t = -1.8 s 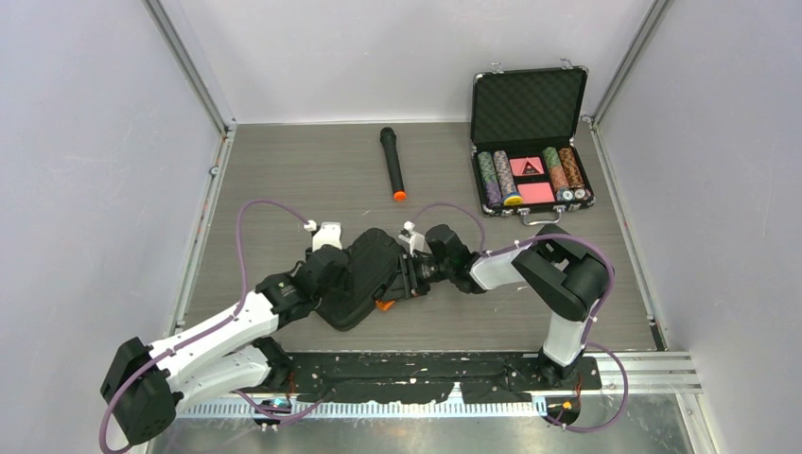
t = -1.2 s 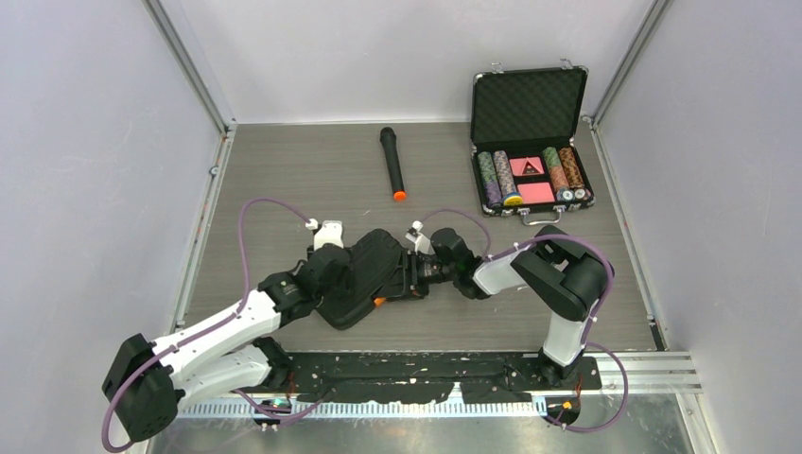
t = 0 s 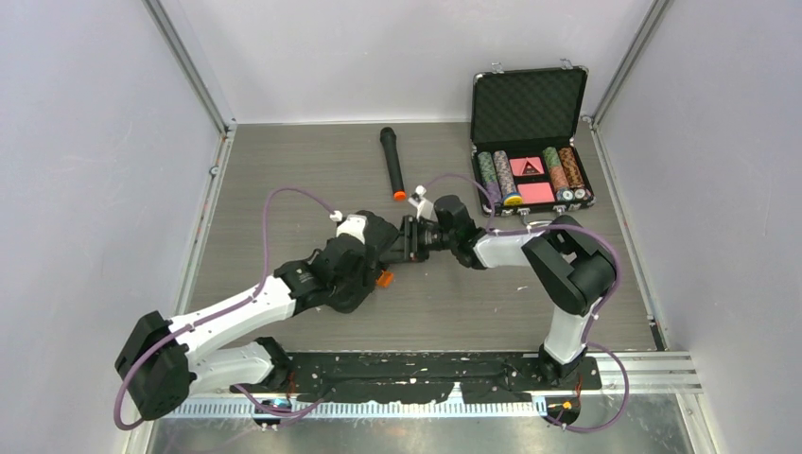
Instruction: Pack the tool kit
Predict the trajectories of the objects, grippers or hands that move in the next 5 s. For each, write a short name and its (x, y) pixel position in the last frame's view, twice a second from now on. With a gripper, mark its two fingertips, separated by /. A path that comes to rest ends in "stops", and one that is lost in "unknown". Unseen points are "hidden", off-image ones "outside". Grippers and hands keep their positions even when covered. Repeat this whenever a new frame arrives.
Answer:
robot's left gripper: (352, 270)/(374, 274) (355, 267)/(384, 281) (388, 271)/(404, 282) (386, 279)/(397, 286) (390, 281)/(398, 286) (391, 280)/(391, 281) (390, 263)/(391, 264) (384, 276)/(395, 280) (390, 282)/(396, 285) (391, 282)/(392, 283) (392, 275)/(392, 275)
robot's right gripper: (380, 258)/(387, 259) (390, 259)/(398, 260) (456, 231)/(482, 231) (483, 242)/(515, 245) (481, 244)/(513, 247) (463, 248)/(492, 246) (435, 270)/(457, 261) (436, 266)/(459, 255) (437, 267)/(461, 258) (436, 269)/(458, 259) (427, 268)/(447, 263)

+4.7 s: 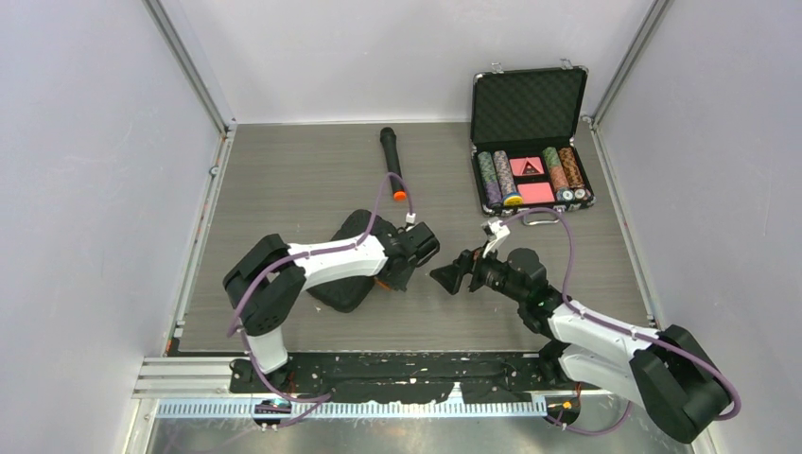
robot's left gripper: (391, 282)/(392, 282) (391, 273)/(392, 273) (375, 275)/(386, 278) (319, 264)/(348, 265) (310, 273)/(336, 272) (313, 273)/(337, 272) (313, 273)/(337, 273) (314, 273)/(337, 273) (315, 273)/(337, 272) (315, 270)/(337, 270) (319, 266)/(340, 266)
robot's right gripper: (432, 272)/(453, 261) (423, 266)/(439, 271) (401, 267)/(413, 271) (383, 268)/(397, 265) (371, 280)/(384, 273) (380, 290)/(392, 287) (379, 281)/(396, 274) (371, 279)/(389, 267) (372, 282)/(385, 276) (378, 284)/(384, 283) (381, 286)/(385, 288)

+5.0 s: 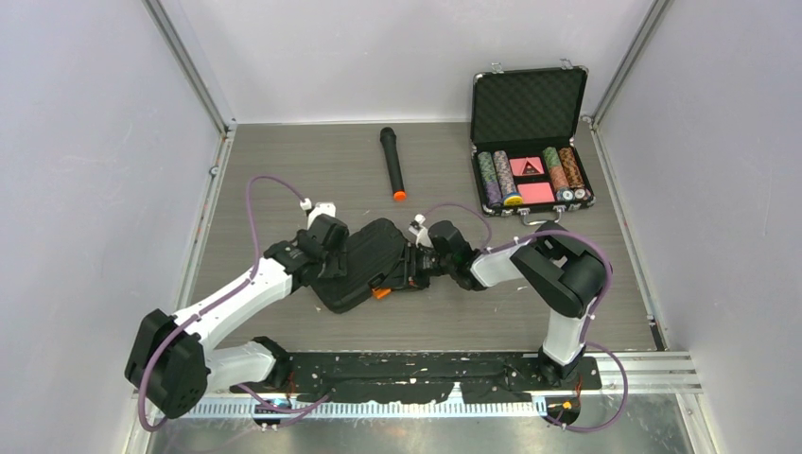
black tool case with orange latch: (360, 266) (366, 260) (368, 258) (369, 256) (373, 255) (383, 257) (388, 258) (393, 260) (398, 262) stops
robot's left gripper: (320, 266)/(341, 266) (332, 257)/(351, 257) (321, 254)/(351, 254) (328, 251)/(354, 249) (335, 250)/(358, 249) (349, 255)/(369, 252) (350, 256)/(369, 253) (356, 260)/(375, 256) (366, 264)/(385, 261) (371, 267)/(390, 263) (372, 267)/(390, 264)
robot's right gripper: (381, 286)/(385, 288) (383, 281)/(386, 284) (396, 272)/(399, 274) (397, 274)/(402, 276) (399, 275)/(405, 281) (406, 283)/(411, 288) (419, 272)/(421, 274) (426, 273)/(428, 275) (433, 271)/(437, 273) stops

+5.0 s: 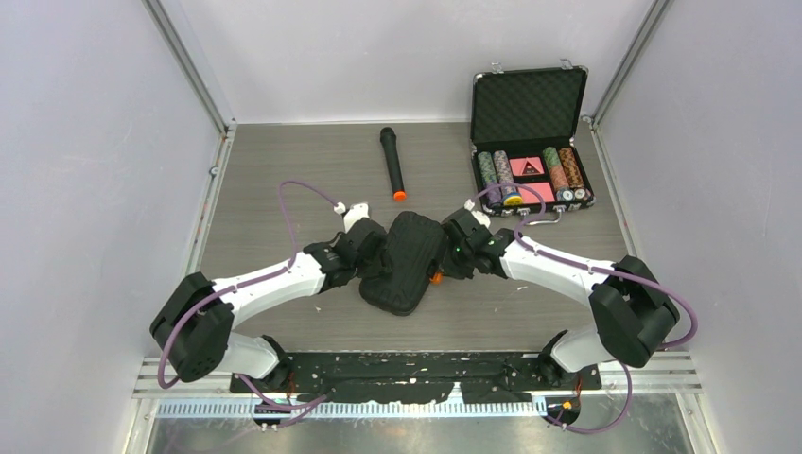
black tool case with orange latch: (403, 263) (403, 263) (403, 263) (403, 263) (400, 262) (391, 258) (385, 257) (376, 258) stops
robot's left gripper: (372, 267)/(390, 264) (372, 267)/(391, 264) (372, 266)/(391, 263) (375, 261)/(392, 258) (373, 259)/(390, 257) (367, 256)/(383, 254) (362, 252)/(377, 251) (365, 260)/(379, 260) (362, 270)/(388, 272) (375, 261)/(398, 263) (346, 252)/(370, 250)
robot's right gripper: (435, 271)/(440, 272) (435, 271)/(439, 272) (436, 271)/(440, 272) (436, 269)/(440, 270) (429, 267)/(434, 269) (409, 261)/(419, 266) (407, 264)/(413, 267) (404, 263)/(405, 263) (400, 261)/(400, 261) (397, 256)/(398, 256) (416, 257)/(417, 258)

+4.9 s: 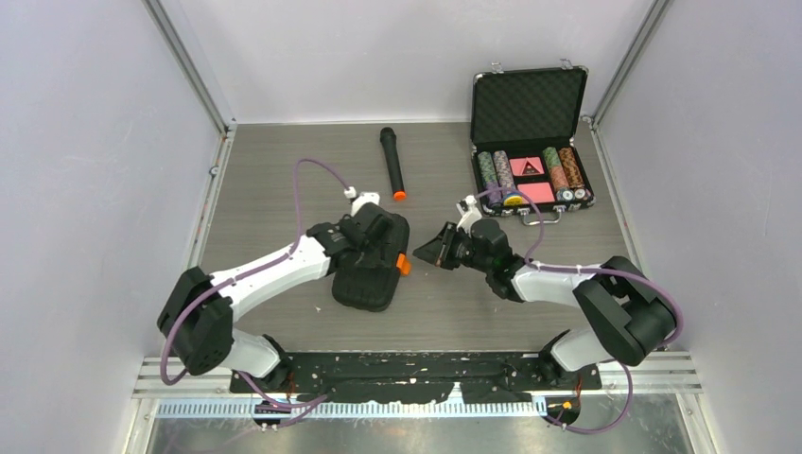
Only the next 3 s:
robot's left gripper: (359, 255)/(384, 255) (334, 257)/(359, 254) (345, 255)/(364, 252) (348, 253)/(366, 249) (314, 250)/(348, 244) (220, 256)/(260, 243) (217, 263)/(259, 251)
robot's right gripper: (414, 253)/(416, 253) (413, 268)/(414, 268) (407, 269)/(408, 269) (402, 269)/(403, 269) (448, 241)/(468, 243) (571, 233)/(610, 241) (584, 242)/(628, 255)

